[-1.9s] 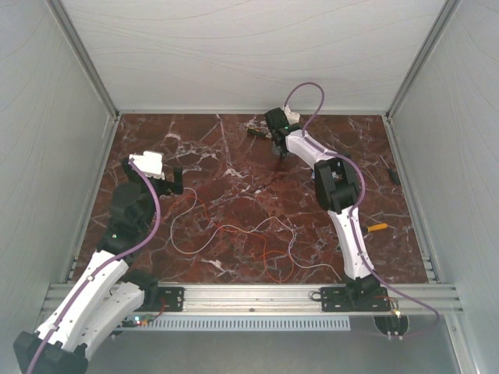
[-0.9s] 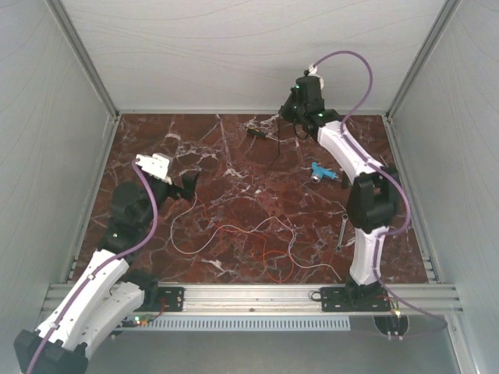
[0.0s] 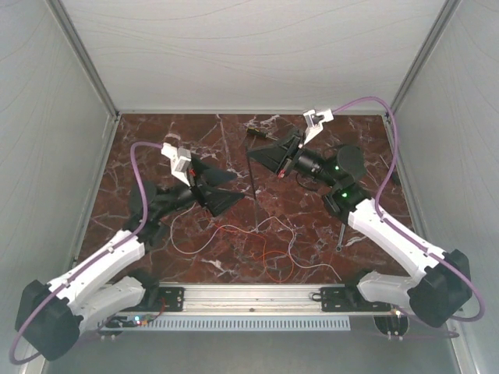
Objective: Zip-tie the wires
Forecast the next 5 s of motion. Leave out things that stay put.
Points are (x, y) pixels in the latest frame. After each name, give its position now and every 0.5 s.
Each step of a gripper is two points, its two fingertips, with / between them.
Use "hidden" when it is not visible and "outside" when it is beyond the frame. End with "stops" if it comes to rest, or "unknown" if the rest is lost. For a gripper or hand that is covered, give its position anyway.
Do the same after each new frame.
black zip tie: (253, 187) (251, 193) (252, 197) (247, 203) (248, 205) (248, 202) (247, 189) (237, 177) (228, 176) (223, 185) (224, 213)
robot's left gripper: (238, 175)/(245, 193) (249, 179)/(251, 189) (252, 186)/(252, 187) (248, 192)/(248, 193) (248, 194)/(249, 195) (248, 194)/(249, 195) (219, 181)/(234, 207) (193, 194)/(215, 216) (188, 194)/(212, 215) stops
robot's right gripper: (246, 151)/(247, 151) (245, 163)/(245, 161) (245, 171)/(246, 165) (241, 182)/(241, 170) (237, 179)/(237, 171) (236, 175)/(237, 173) (239, 158)/(240, 157) (231, 146)/(232, 146) (222, 150)/(223, 150) (215, 159)/(215, 158) (216, 189)/(217, 189)

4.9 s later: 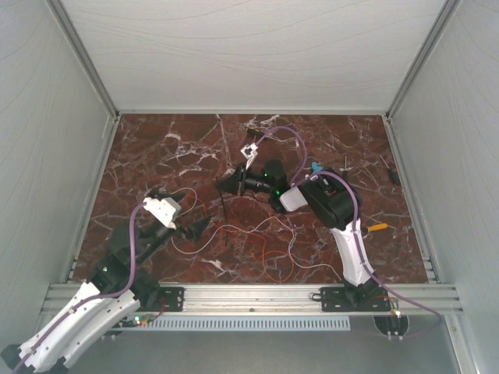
black zip tie: (224, 212) (228, 221) (229, 224) (232, 226) stops
robot's left gripper: (187, 193)/(211, 214) (193, 196)/(214, 219) (208, 209)/(218, 236) (220, 229)/(217, 256) (230, 248)/(226, 266) (233, 251)/(233, 261) (235, 252)/(235, 260) (235, 252)/(236, 264) (237, 256)/(237, 257) (237, 248)/(237, 249) (238, 233)/(244, 247)
robot's right gripper: (216, 186)/(216, 185) (221, 197)/(221, 196) (224, 201)/(225, 201) (226, 203)/(227, 203) stops

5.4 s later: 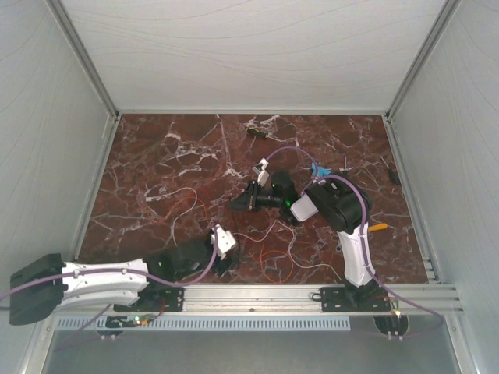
black zip tie: (236, 228) (253, 227) (252, 232) (252, 233) (253, 234) (254, 236) stops
robot's left gripper: (229, 242)/(239, 258) (233, 243)/(242, 259) (238, 249)/(244, 262) (244, 256)/(248, 270) (238, 259)/(242, 266) (245, 251)/(248, 257) (254, 233)/(257, 238) (253, 233)/(258, 241) (249, 250)/(253, 262) (259, 254)/(262, 265) (263, 254)/(265, 261)
robot's right gripper: (229, 206)/(230, 207) (243, 206)/(244, 206) (243, 214)/(244, 215) (241, 212)/(242, 212) (247, 215)/(248, 216) (248, 217)/(249, 217) (250, 216)/(251, 217) stops

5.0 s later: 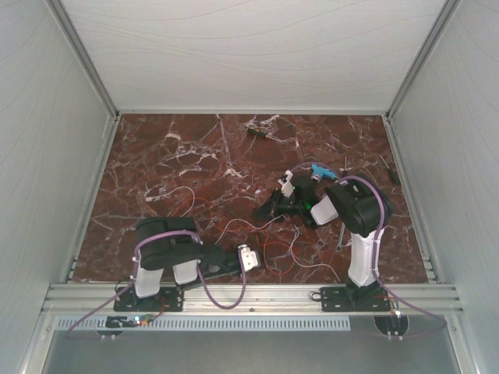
black zip tie: (257, 238) (257, 238) (257, 237) (253, 234) (249, 231) (250, 230) (249, 230) (247, 237) stops
robot's left gripper: (264, 254)/(265, 260) (267, 255)/(267, 258) (265, 255)/(265, 256) (254, 257)/(254, 257) (252, 252)/(253, 252) (257, 242)/(257, 242) (250, 244)/(251, 244) (254, 251)/(254, 251) (251, 253)/(251, 253) stops
robot's right gripper: (252, 216)/(253, 216) (253, 217)/(253, 217) (252, 217)/(253, 218) (249, 216)/(249, 216) (244, 215)/(244, 214) (247, 214)/(247, 214) (249, 215)/(250, 214) (246, 225)/(246, 224) stops

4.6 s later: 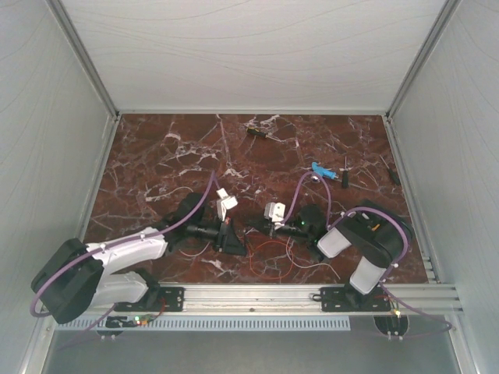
robot's right gripper: (245, 221)/(245, 220) (245, 225)/(245, 223) (245, 224)/(245, 222) (245, 225)/(246, 223) (245, 226)/(246, 224) (245, 227)/(245, 225) (245, 229)/(245, 227) (245, 230)/(245, 228) (245, 232)/(245, 230) stops

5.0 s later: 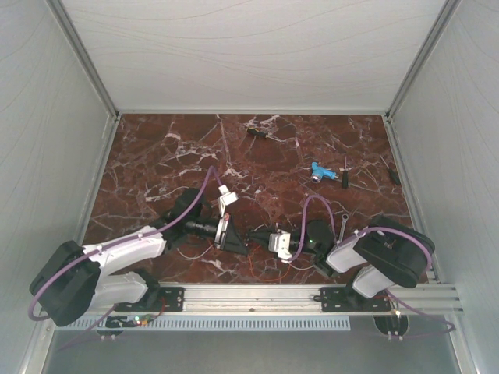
robot's left gripper: (249, 252)/(249, 252) (247, 250)/(247, 250) (247, 249)/(247, 249) (246, 250)/(246, 250) (246, 250)/(246, 250) (246, 250)/(246, 250) (244, 248)/(244, 248) (243, 247)/(243, 247) (240, 244)/(243, 244) (234, 239)/(241, 241) (238, 229)/(242, 232)

